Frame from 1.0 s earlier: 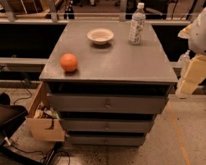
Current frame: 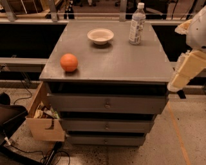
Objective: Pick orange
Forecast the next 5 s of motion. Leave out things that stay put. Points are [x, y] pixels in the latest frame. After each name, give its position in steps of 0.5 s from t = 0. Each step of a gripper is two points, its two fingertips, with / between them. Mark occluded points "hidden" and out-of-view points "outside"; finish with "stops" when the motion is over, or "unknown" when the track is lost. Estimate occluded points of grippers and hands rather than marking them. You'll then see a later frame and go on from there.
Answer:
robot gripper: [172, 89]/[175, 30] [154, 78]/[166, 25] [132, 71]/[147, 23] [111, 69]/[127, 24] [96, 70]/[112, 25] [79, 72]/[93, 29] [61, 73]/[73, 34] [61, 74]/[69, 40] [61, 74]/[68, 47] [61, 74]/[65, 52] [60, 73]/[63, 55]

